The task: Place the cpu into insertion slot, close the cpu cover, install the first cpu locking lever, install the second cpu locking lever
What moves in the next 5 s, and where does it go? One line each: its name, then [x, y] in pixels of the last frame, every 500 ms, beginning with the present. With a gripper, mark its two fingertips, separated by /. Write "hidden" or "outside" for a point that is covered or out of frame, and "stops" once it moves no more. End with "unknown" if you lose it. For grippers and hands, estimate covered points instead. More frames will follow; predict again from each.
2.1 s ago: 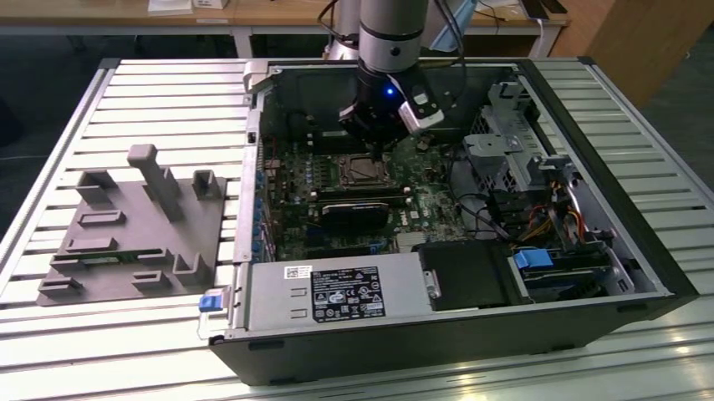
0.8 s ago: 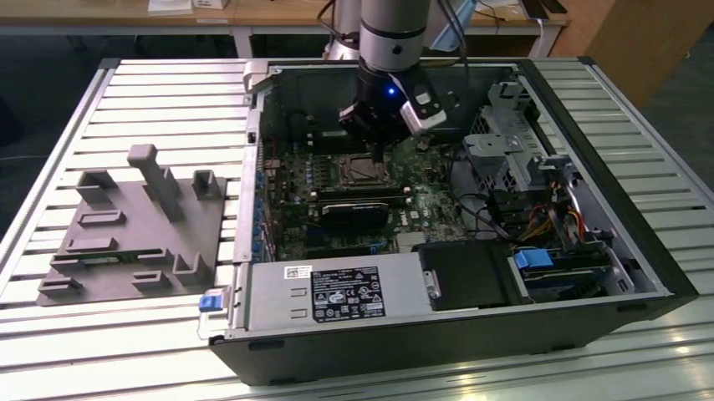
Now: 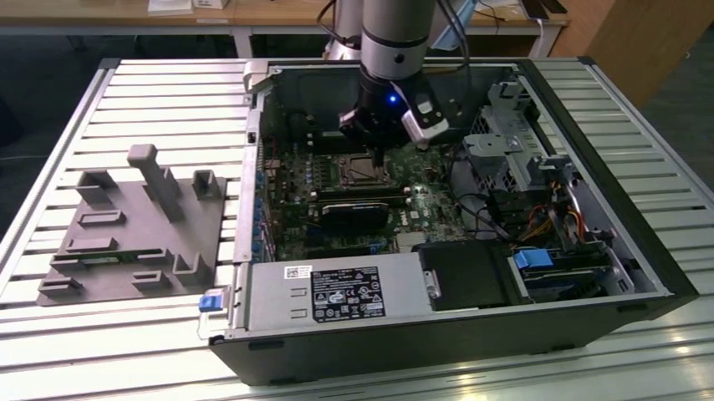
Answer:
gripper: [377, 169]/[377, 169] [377, 168]/[376, 168] [377, 171]/[377, 171] [378, 176]/[378, 176] [379, 180]/[379, 180] [378, 181]/[377, 181] [376, 180]/[375, 180] [374, 179]/[374, 179] [373, 182]/[373, 182] [367, 183]/[367, 183] [363, 185]/[362, 185]

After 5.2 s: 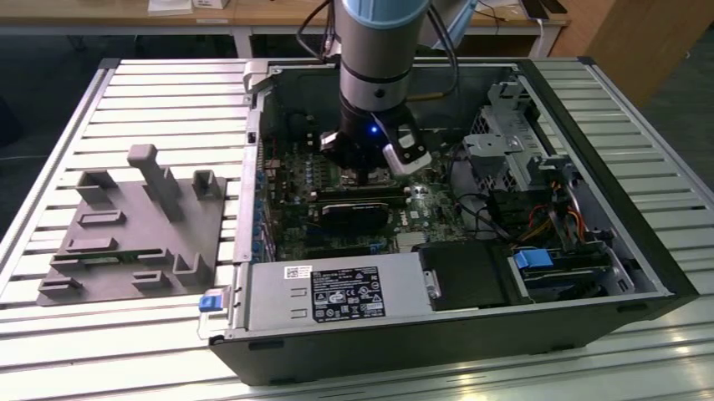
gripper: [362, 186]/[362, 186] [361, 189]/[361, 189] [360, 188]/[360, 188] [357, 188]/[357, 188] [354, 188]/[354, 188] [353, 190]/[353, 190] [353, 191]/[353, 191] [352, 191]/[351, 191] [348, 192]/[347, 192] stops

